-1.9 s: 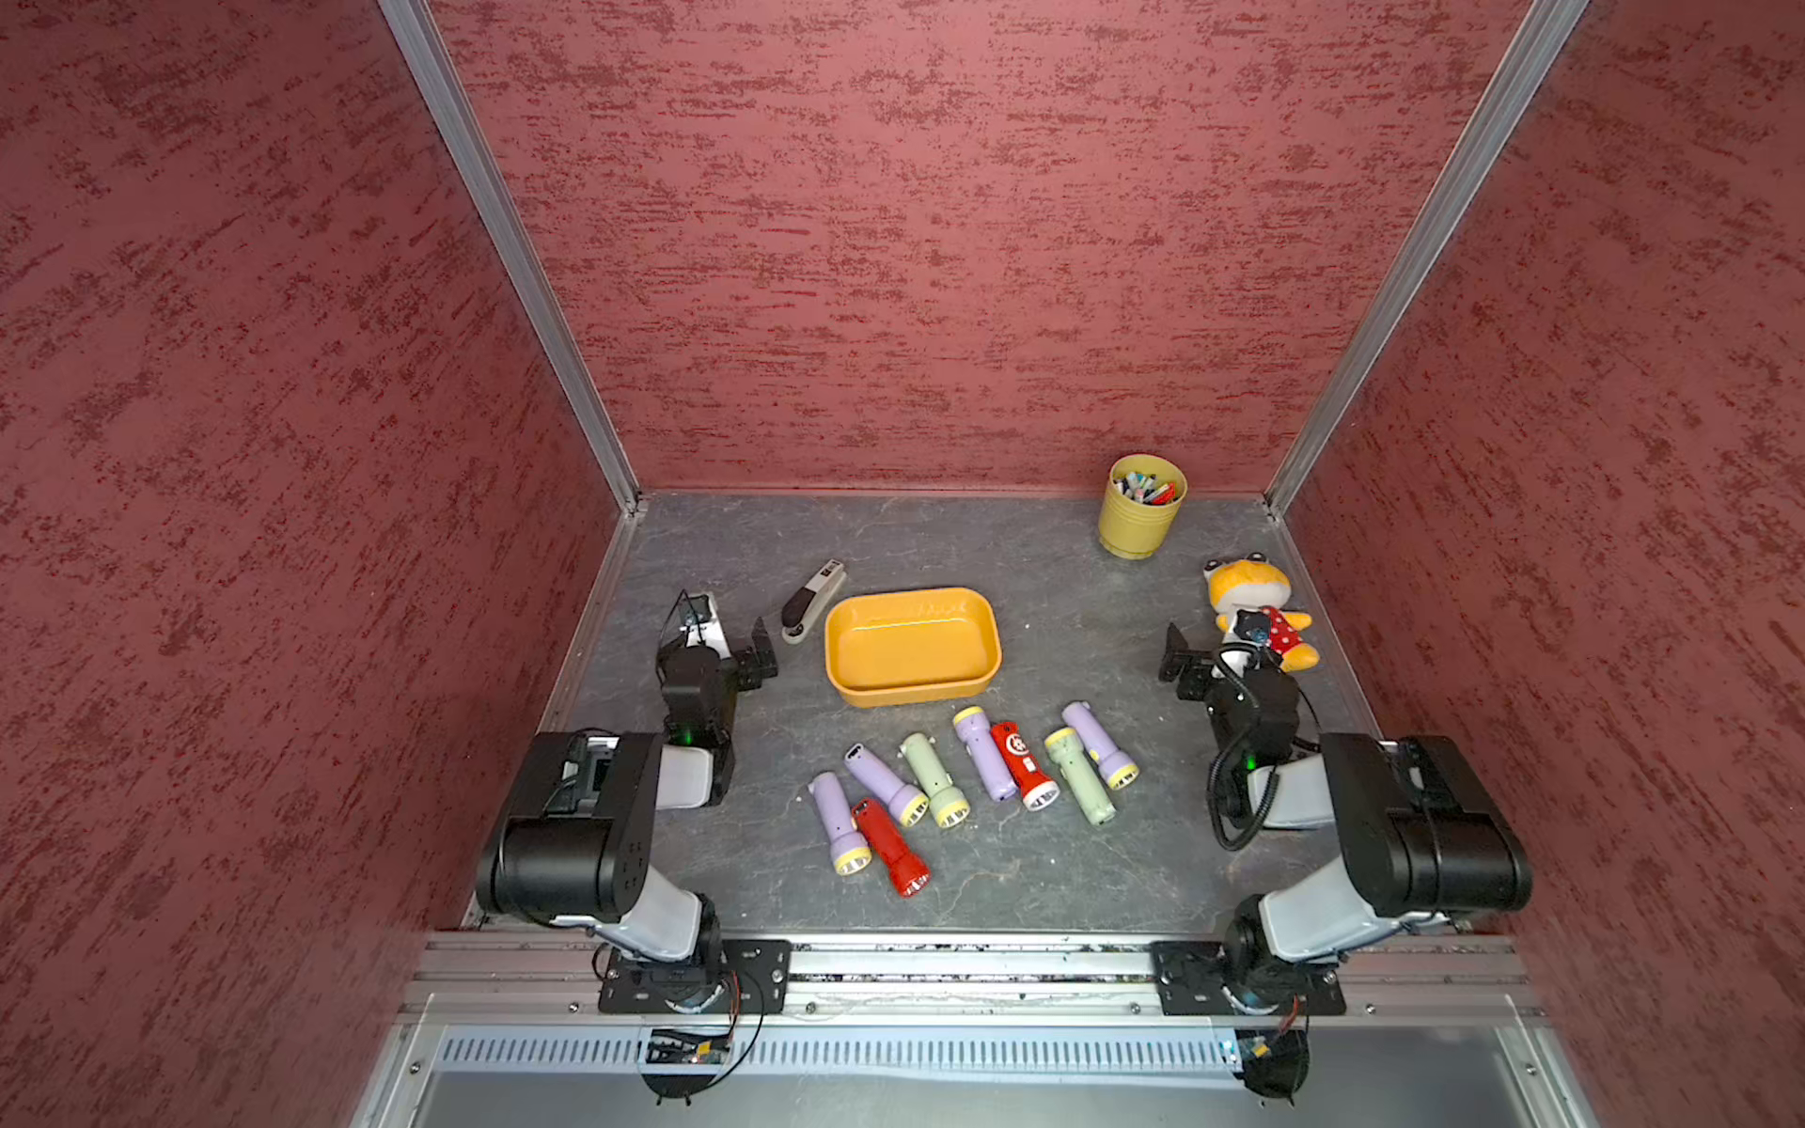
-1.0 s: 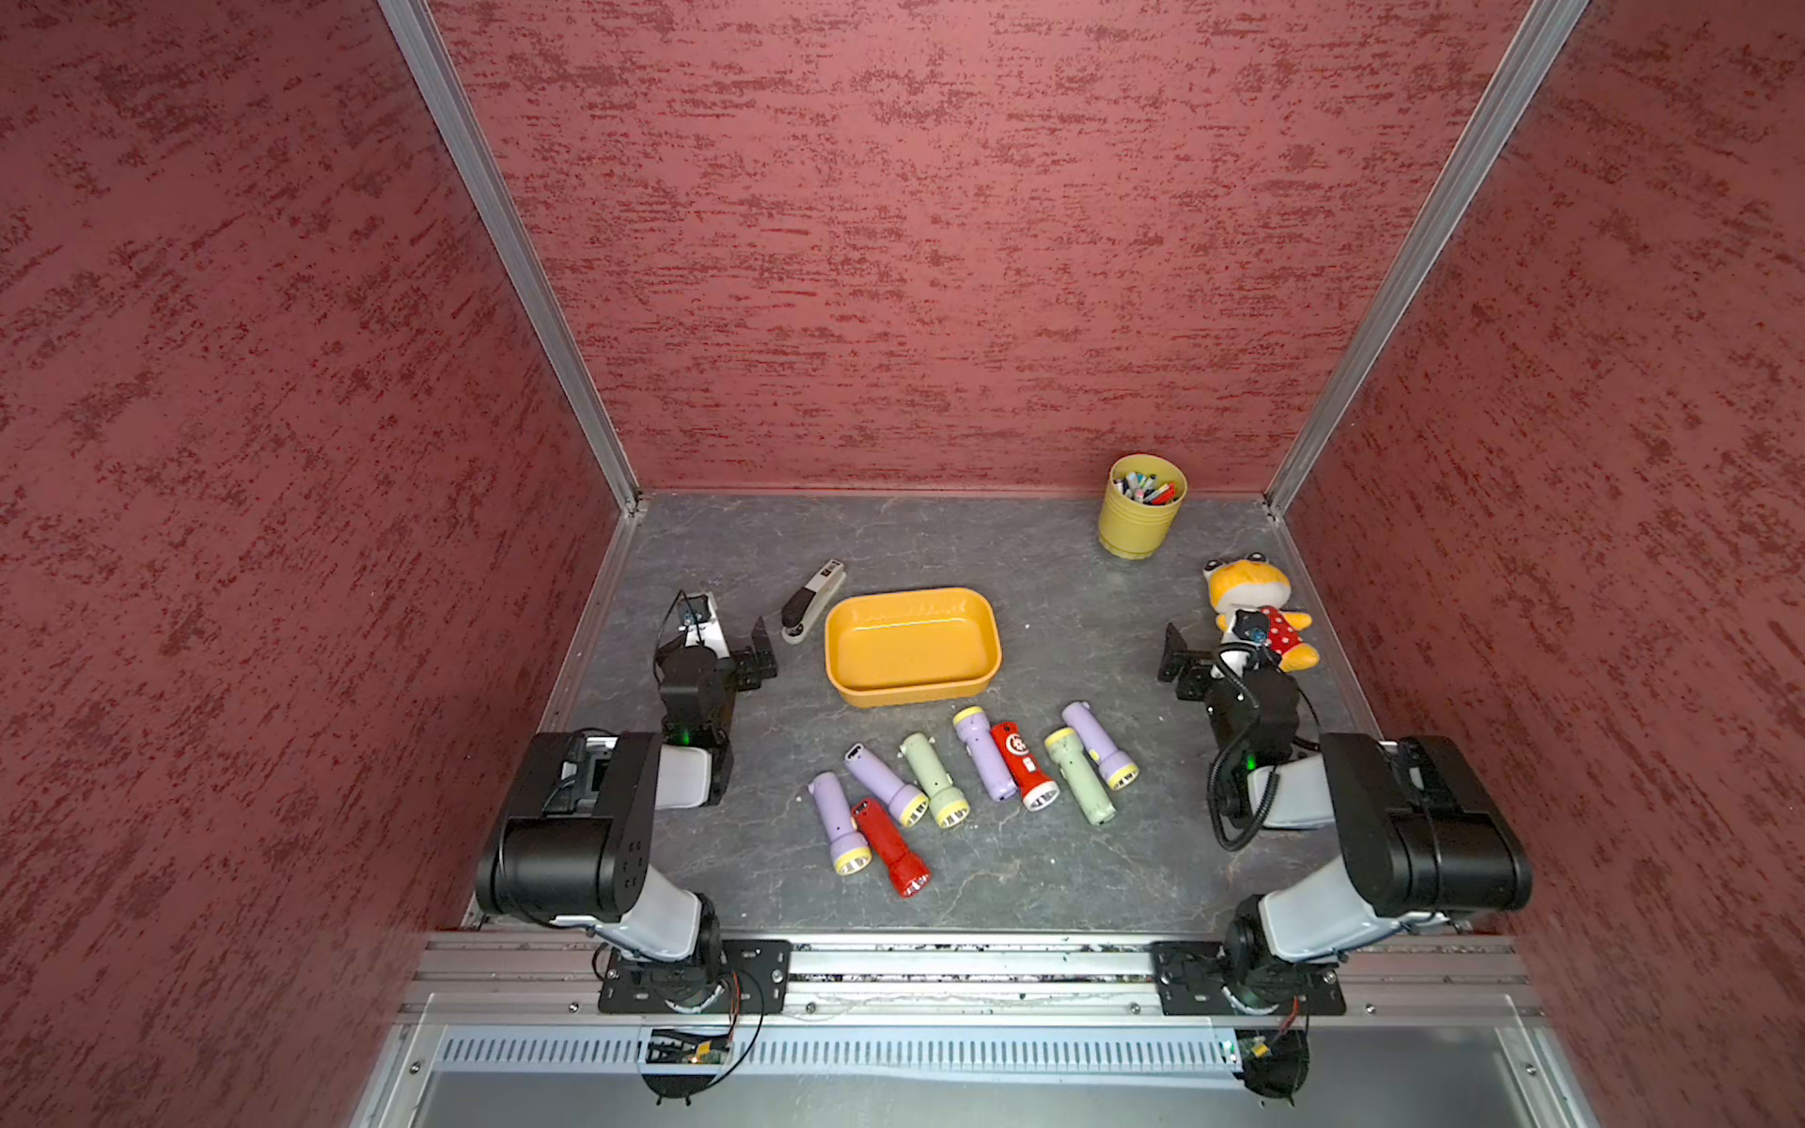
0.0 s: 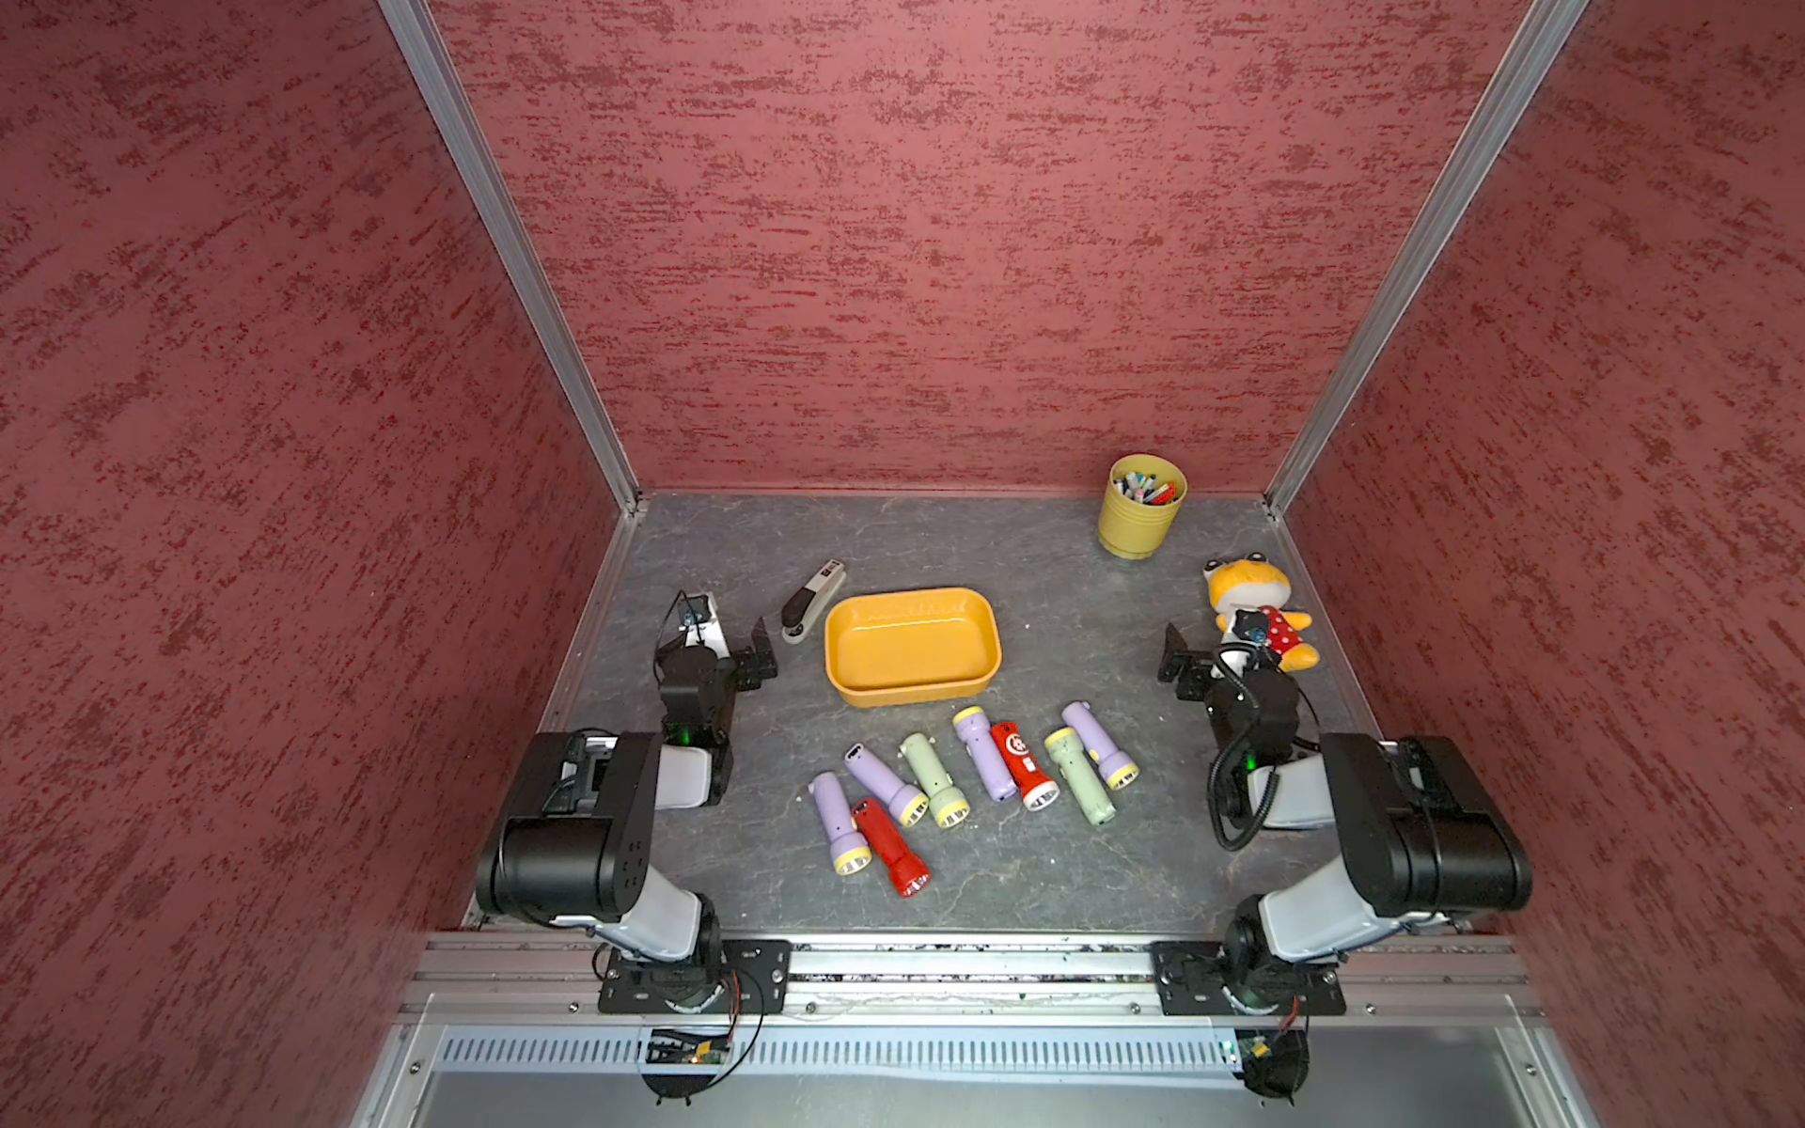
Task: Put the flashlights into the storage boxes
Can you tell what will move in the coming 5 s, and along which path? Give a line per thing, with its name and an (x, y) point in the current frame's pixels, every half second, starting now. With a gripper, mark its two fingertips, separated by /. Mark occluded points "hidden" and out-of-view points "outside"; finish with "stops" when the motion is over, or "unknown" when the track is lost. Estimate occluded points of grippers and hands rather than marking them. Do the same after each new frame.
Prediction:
yellow storage box: (911, 646) (911, 646) (911, 646) (911, 646) (911, 646) (928, 646) (969, 648) stops
robot's left gripper: (692, 632)/(758, 622) (692, 632)/(758, 622) (707, 588)/(775, 579) (775, 601)/(827, 579) (825, 634)/(871, 609) (844, 625)/(892, 602) (892, 622)/(939, 604) (854, 616)/(906, 599) (829, 656)/(883, 650) (819, 668)/(874, 664) (819, 665)/(875, 662)
robot's right gripper: (1172, 626)/(1240, 633) (1173, 626)/(1240, 633) (1174, 625)/(1242, 633) (1176, 535)/(1236, 548) (1041, 571)/(1078, 590) (1045, 587)/(1087, 607) (1063, 604)/(1113, 618) (1077, 665)/(1117, 670) (1038, 718)/(1103, 723) (1054, 752)/(1105, 757) (1059, 764)/(1096, 764)

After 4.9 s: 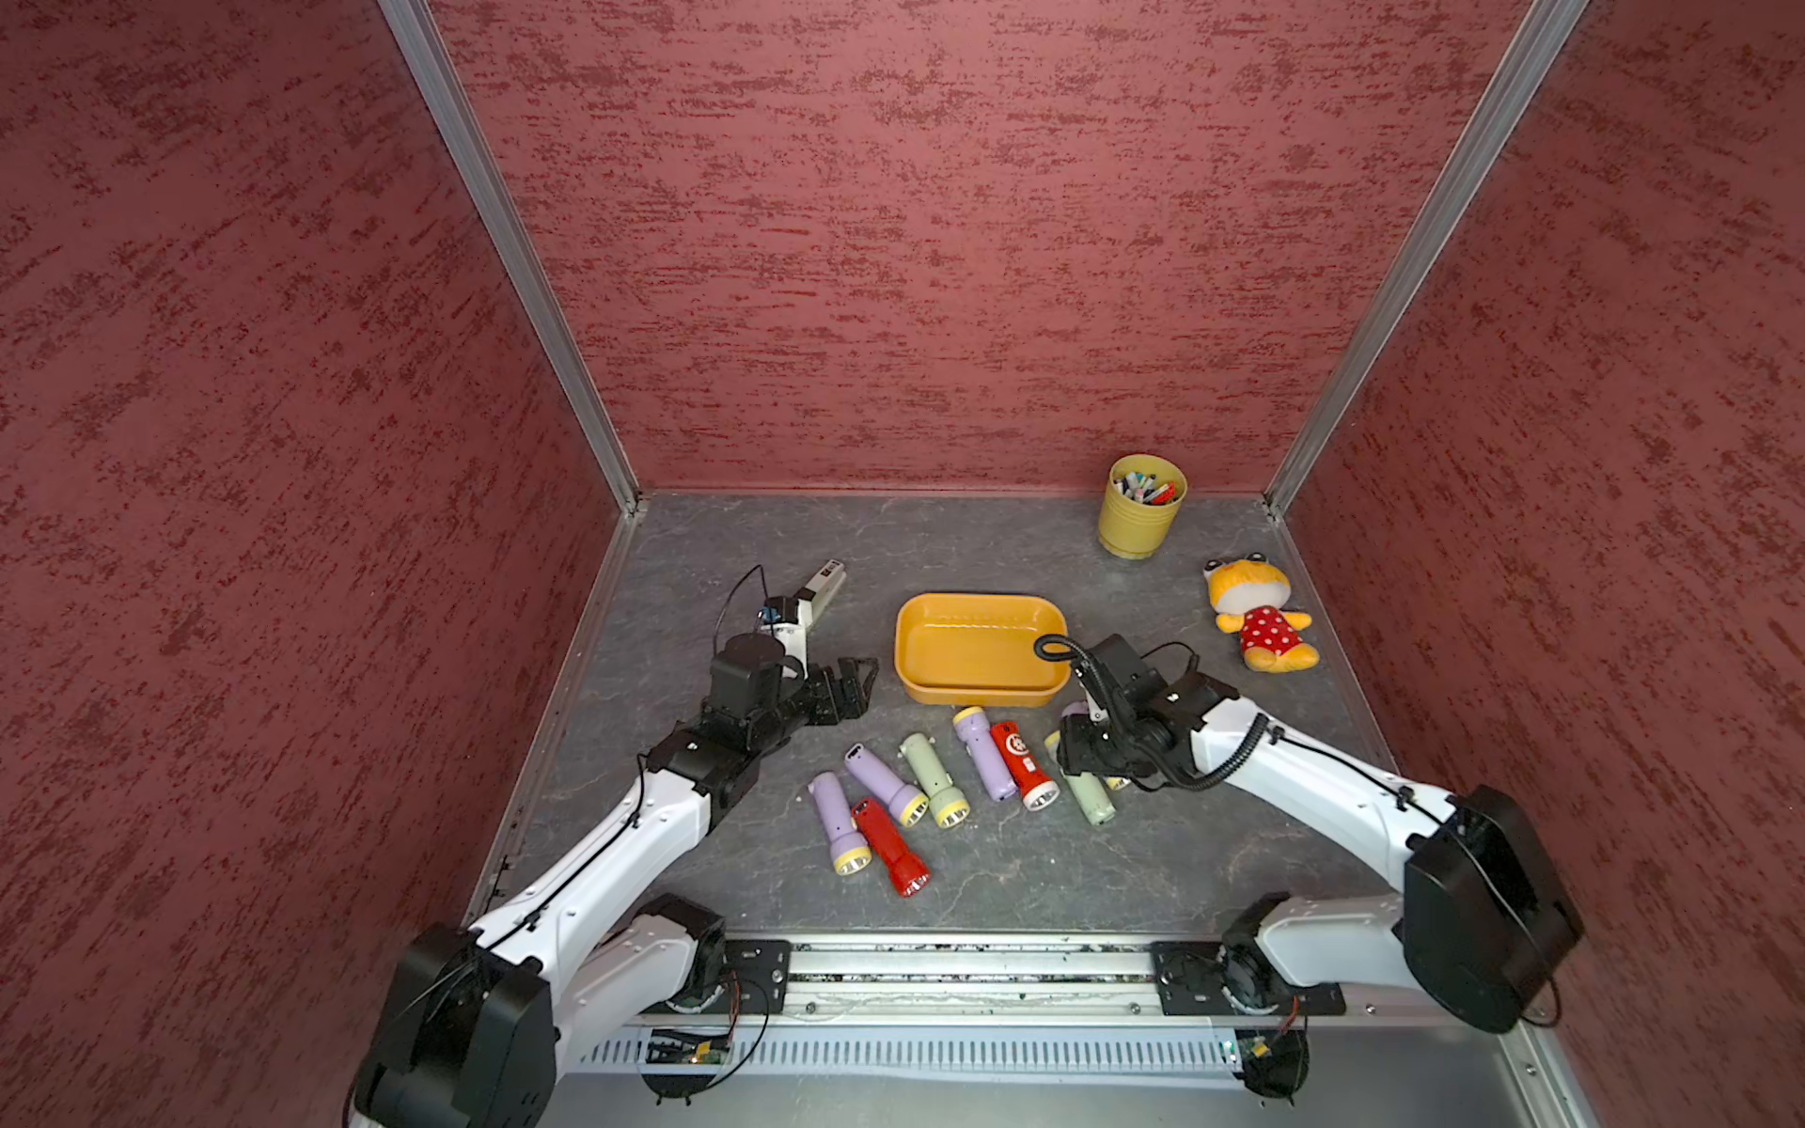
pale green flashlight: (1080, 775) (1080, 775) (1078, 775) (1080, 773) (1060, 680) (1065, 668) (1068, 663) (1024, 636) (965, 643) (956, 649) (949, 651)
robot's left gripper: (821, 668)/(876, 665) (818, 668)/(873, 665) (819, 667)/(875, 664) (822, 667)/(878, 665) (859, 631)/(909, 623) (890, 637)/(938, 625) (917, 651)/(963, 641) (856, 646)/(902, 628) (830, 657)/(877, 636) stops
robot's right gripper: (1059, 758)/(1101, 759) (1063, 769)/(1095, 768) (1062, 772)/(1090, 770) (1063, 774)/(1088, 772) (1043, 675)/(1069, 676) (1048, 659)/(1072, 663) (1051, 662)/(1074, 667) (1010, 632)/(1032, 637) (952, 640)/(972, 644) (943, 643)/(963, 648) (935, 642)/(954, 648)

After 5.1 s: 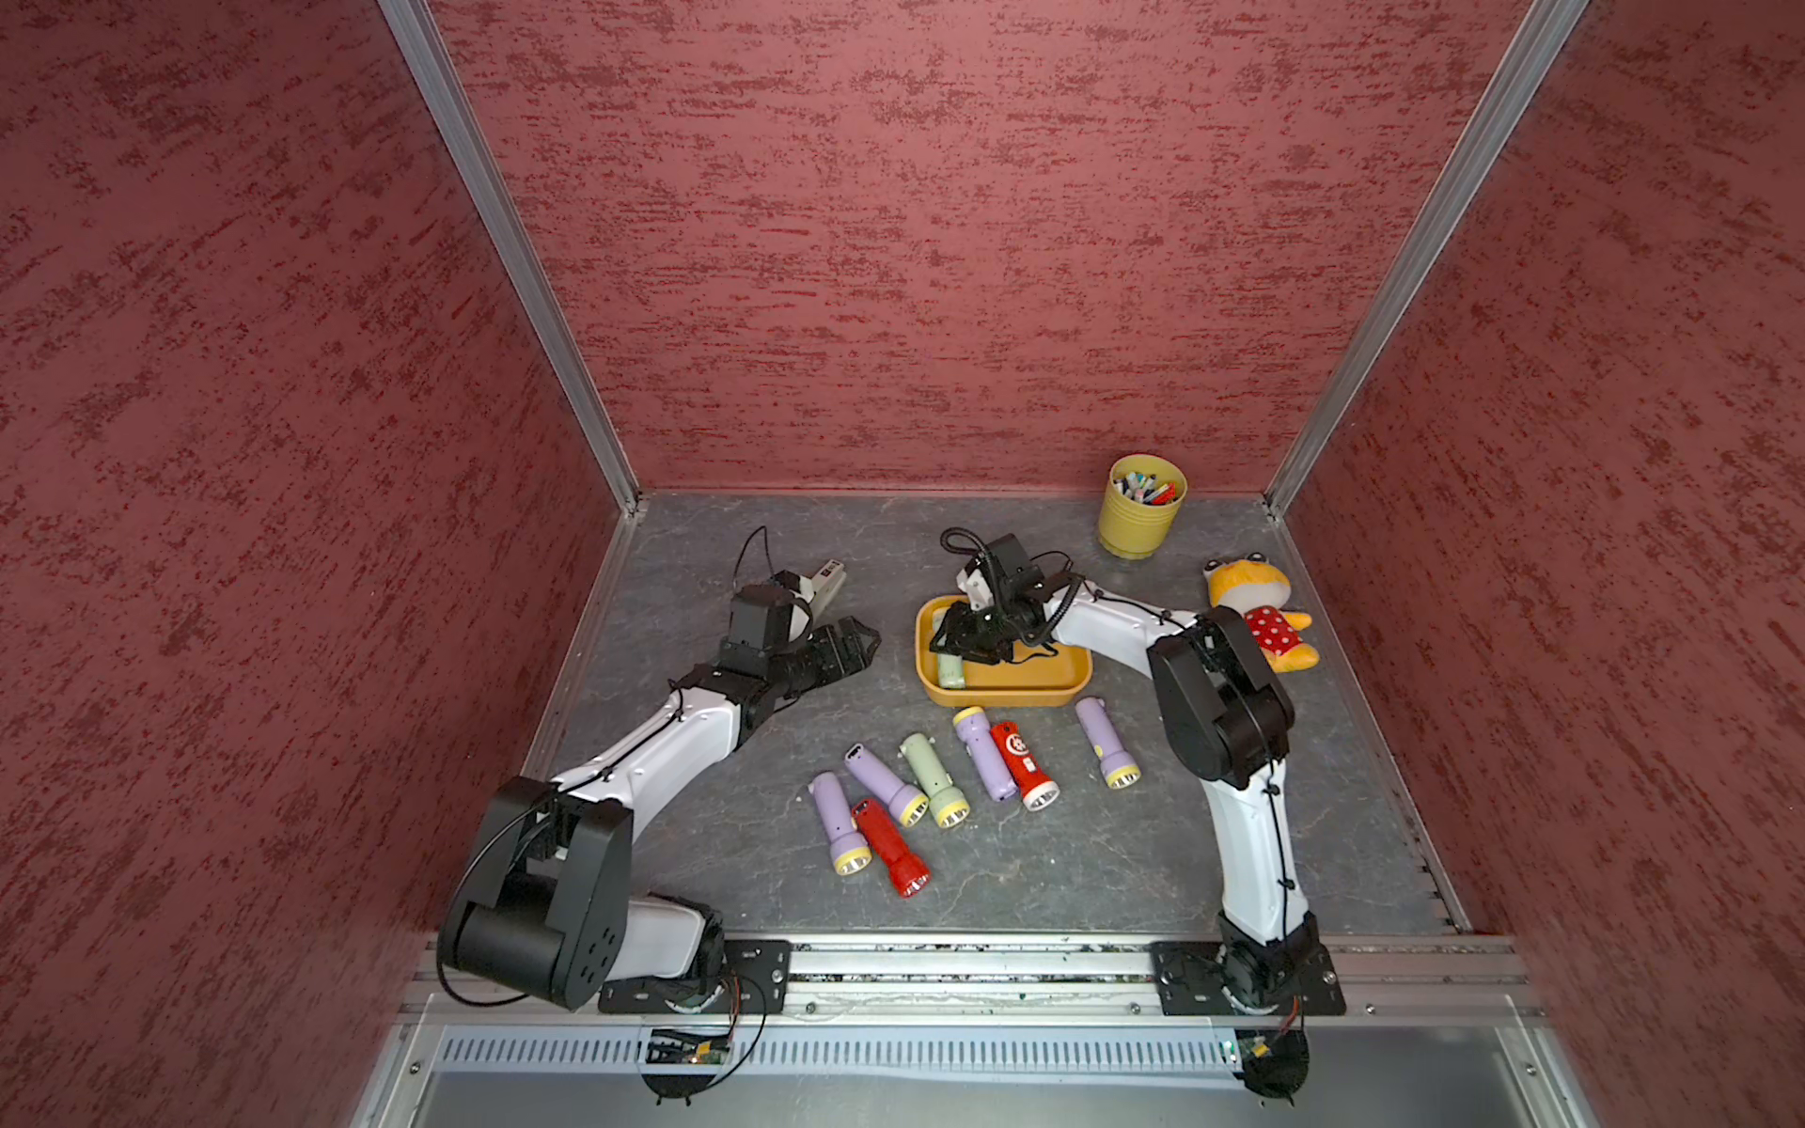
purple flashlight: (984, 753) (984, 753) (984, 753) (984, 753) (984, 753) (984, 753) (984, 753) (984, 755) (986, 757) (994, 719) (990, 672)
robot's left gripper: (830, 658)/(878, 638) (833, 659)/(880, 640) (843, 660)/(891, 644) (875, 677)/(923, 679) (853, 732)/(905, 730) (849, 734)/(902, 731) (848, 733)/(901, 730) (848, 735)/(902, 732) (851, 732)/(904, 728) (858, 724)/(910, 721) (855, 694)/(904, 686)
robot's right gripper: (934, 644)/(954, 650) (930, 642)/(953, 649) (936, 619)/(963, 626) (992, 652)/(1026, 652) (972, 732)/(1006, 726) (965, 743)/(999, 737) (964, 748)/(998, 742) (965, 755)/(996, 749) (967, 753)/(991, 749) (977, 716)/(1002, 716) (979, 649)/(998, 655)

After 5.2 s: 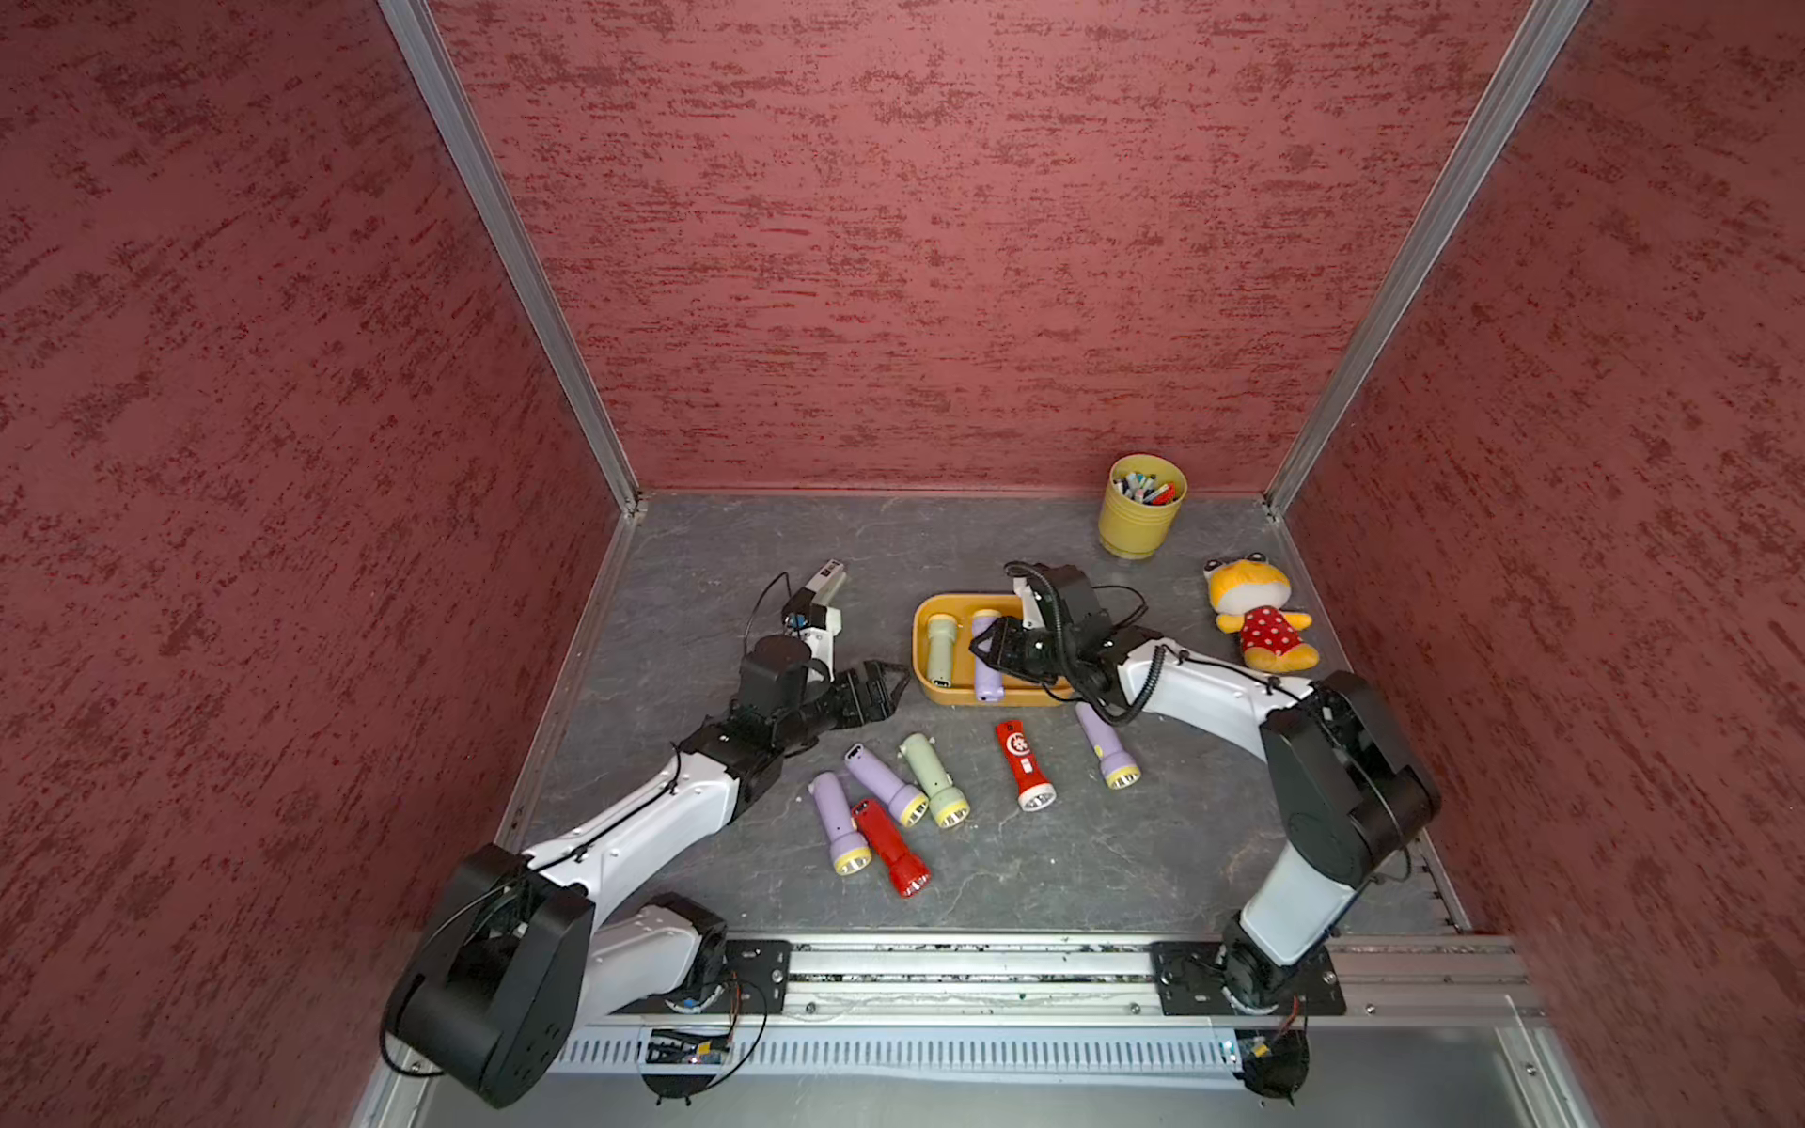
robot's left gripper: (860, 681)/(909, 673) (869, 676)/(916, 668) (869, 677)/(917, 670) (869, 677)/(917, 671) (870, 678)/(919, 673) (873, 680)/(922, 675) (872, 676)/(921, 672) (872, 676)/(922, 671) (879, 670)/(929, 664) (887, 651)/(927, 640) (900, 640)/(932, 630)

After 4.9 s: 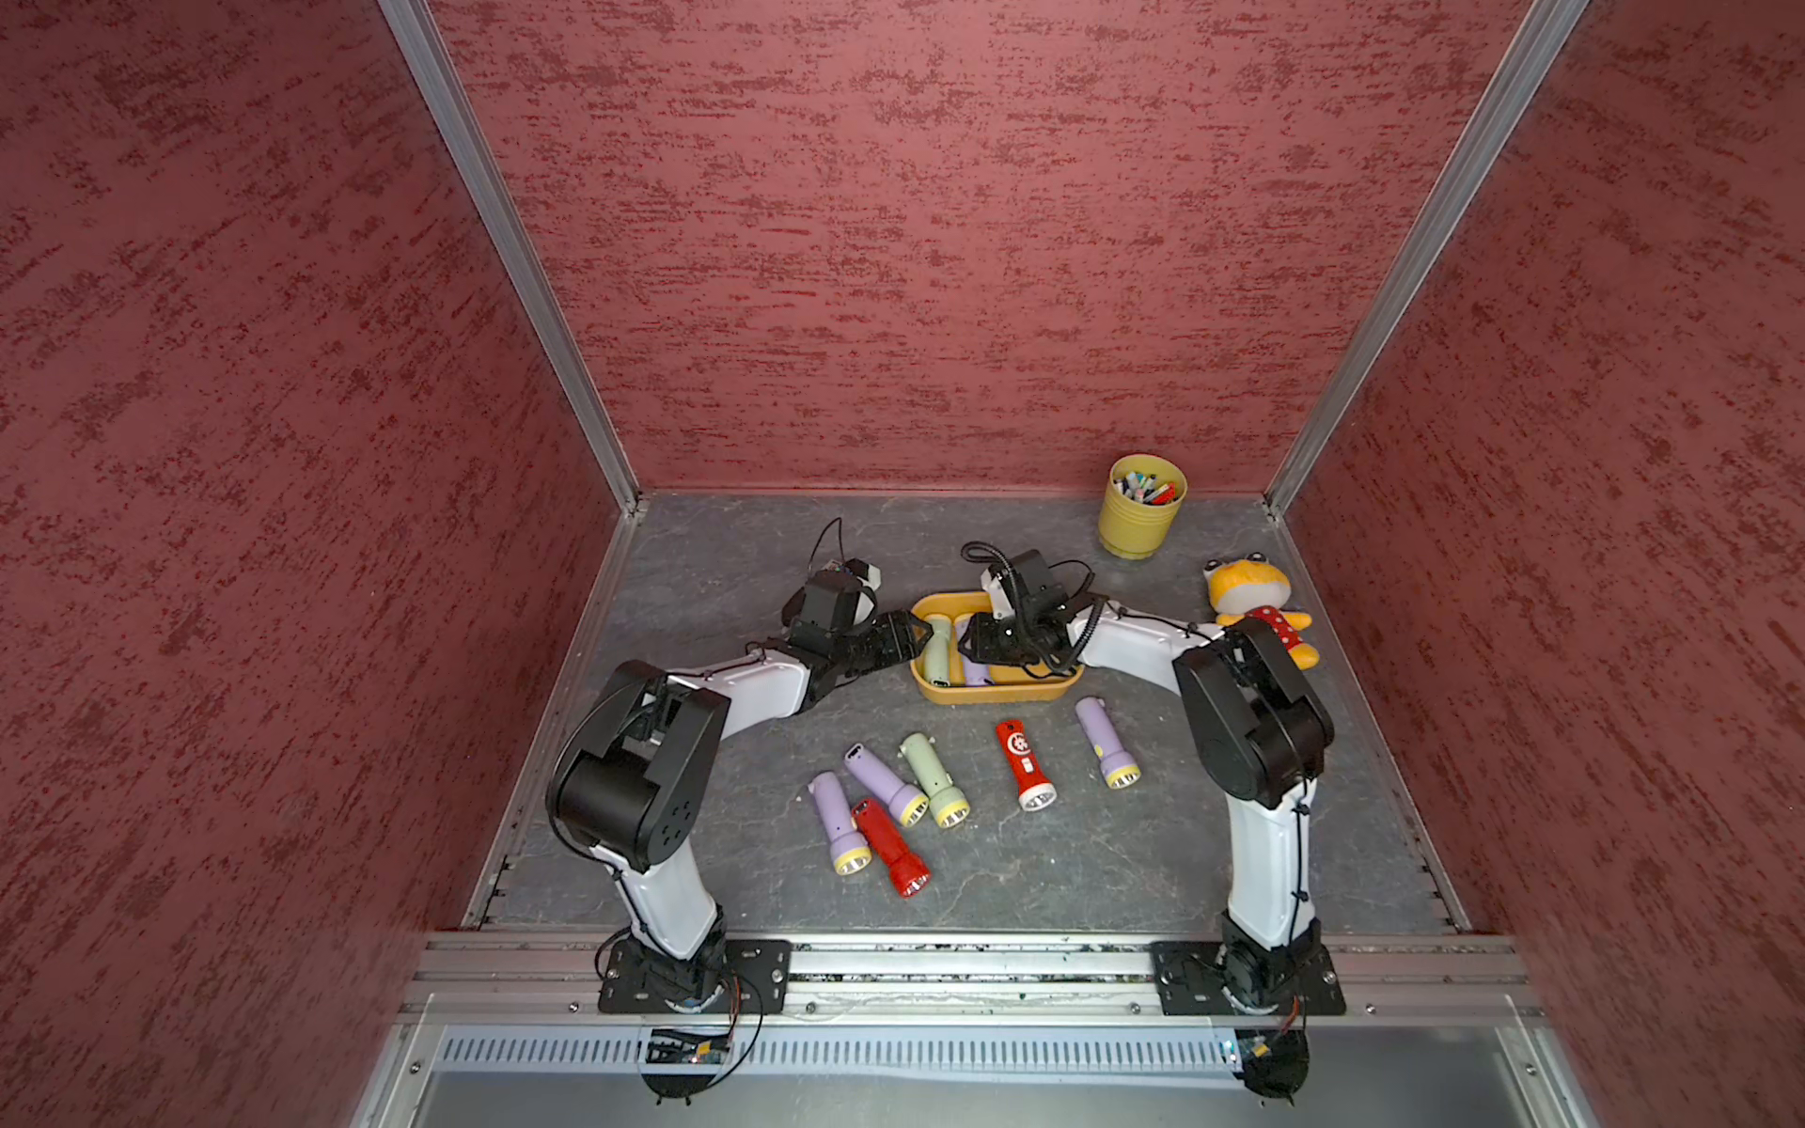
robot's left gripper: (898, 641)/(931, 630) (910, 637)/(939, 628) (911, 641)/(941, 631) (910, 625)/(940, 615) (906, 622)/(937, 613) (906, 623)/(937, 613) (899, 623)/(932, 614) (888, 612)/(924, 605) (867, 629)/(908, 629) (912, 650)/(945, 677) (1018, 660)/(1006, 715)
robot's right gripper: (963, 645)/(984, 648) (958, 644)/(977, 645) (954, 645)/(973, 646) (955, 647)/(977, 653) (952, 645)/(974, 649) (948, 643)/(974, 648) (949, 641)/(981, 645) (955, 620)/(990, 623) (984, 628)/(1023, 626) (1066, 696)/(1109, 705) (1074, 681)/(1110, 695)

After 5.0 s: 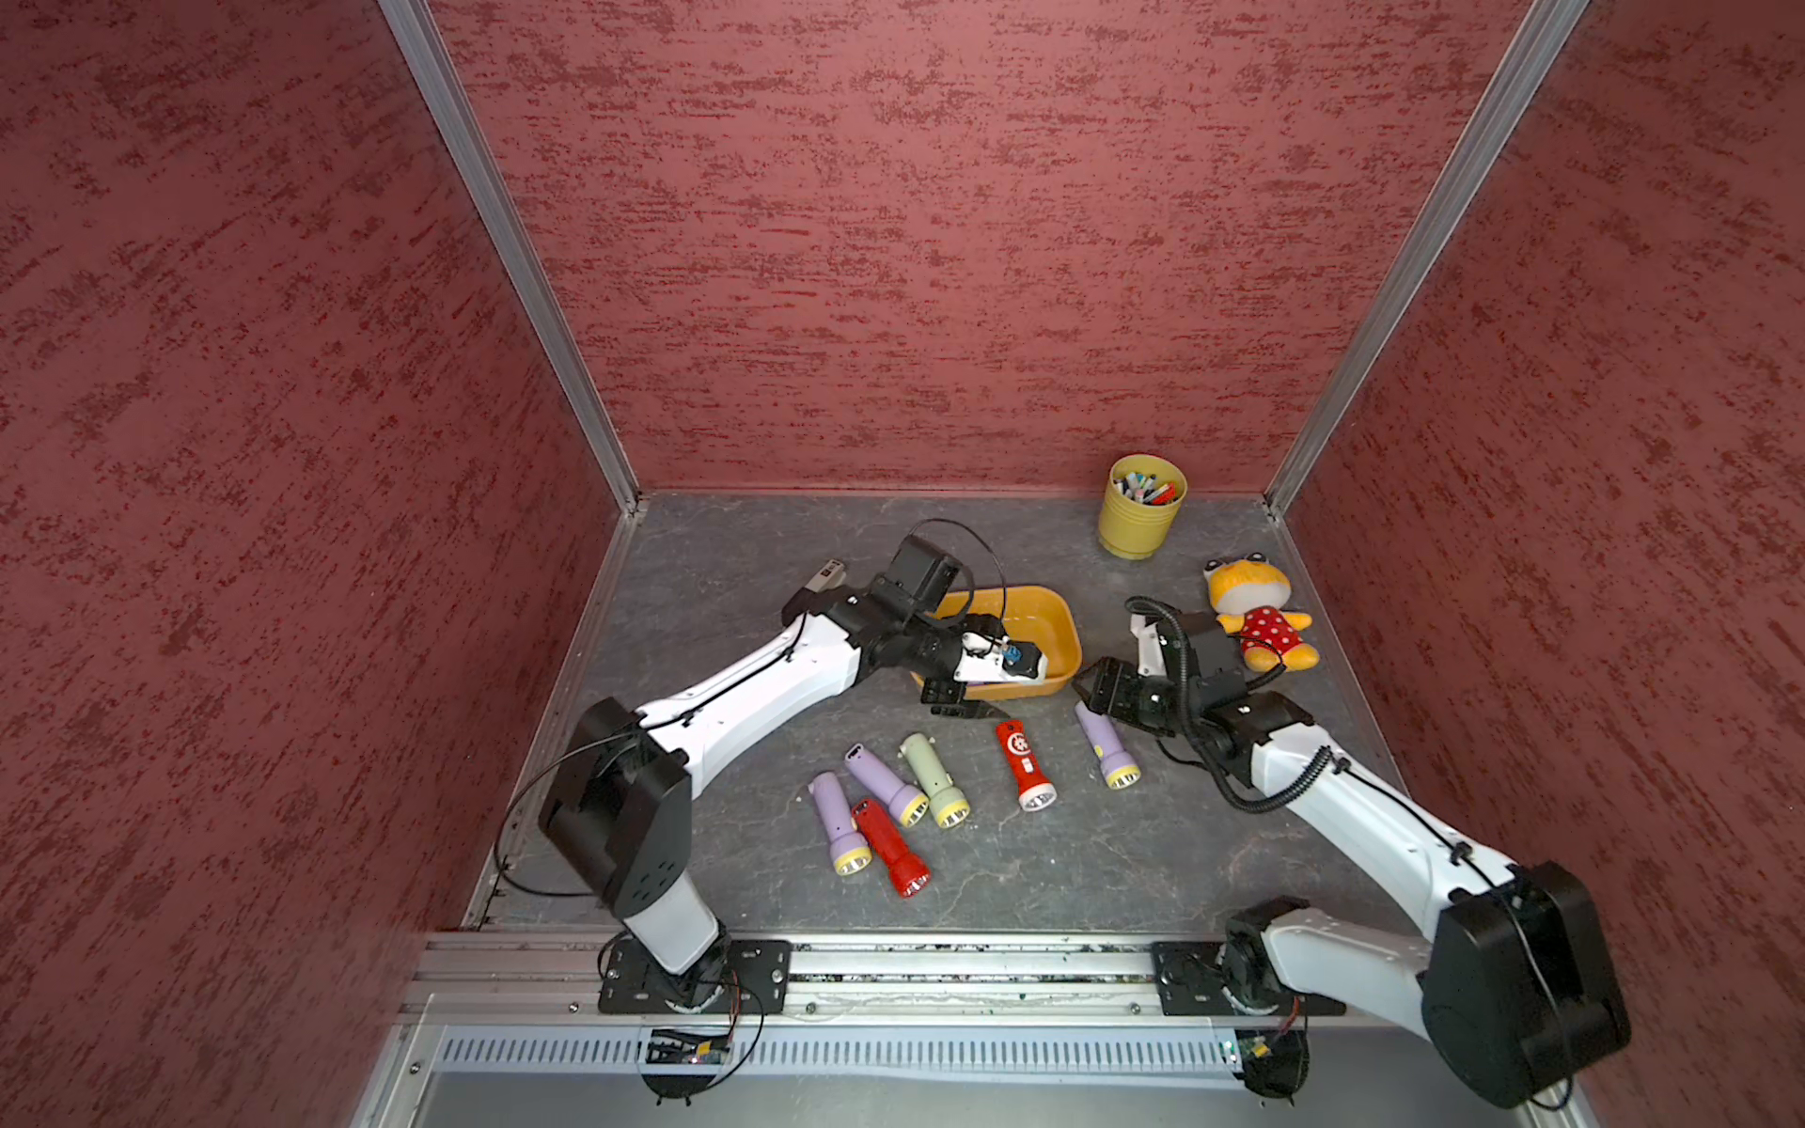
red flashlight with white rim: (1024, 764) (1024, 764) (1023, 764) (1021, 764) (1021, 762) (1033, 754) (1039, 713) (1042, 652) (1043, 615) stops
robot's left gripper: (1018, 660)/(1006, 715) (1058, 720)/(1025, 761) (1049, 742)/(1014, 775) (1047, 755)/(1015, 782) (1050, 758)/(1019, 784) (1051, 762)/(1035, 781) (1071, 657)/(1075, 686) (1041, 594)/(1053, 612) (1048, 599)/(1057, 617) (1050, 600)/(1058, 619) (998, 584)/(1028, 612)
robot's right gripper: (1074, 681)/(1110, 695) (1111, 687)/(1148, 702) (1115, 689)/(1153, 705) (1115, 691)/(1153, 706) (1118, 691)/(1155, 706) (1125, 684)/(1161, 700) (1142, 655)/(1174, 656) (1086, 657)/(1108, 638) (1039, 656)/(1050, 626) (1029, 650)/(1034, 631) (1034, 635)/(1045, 624)

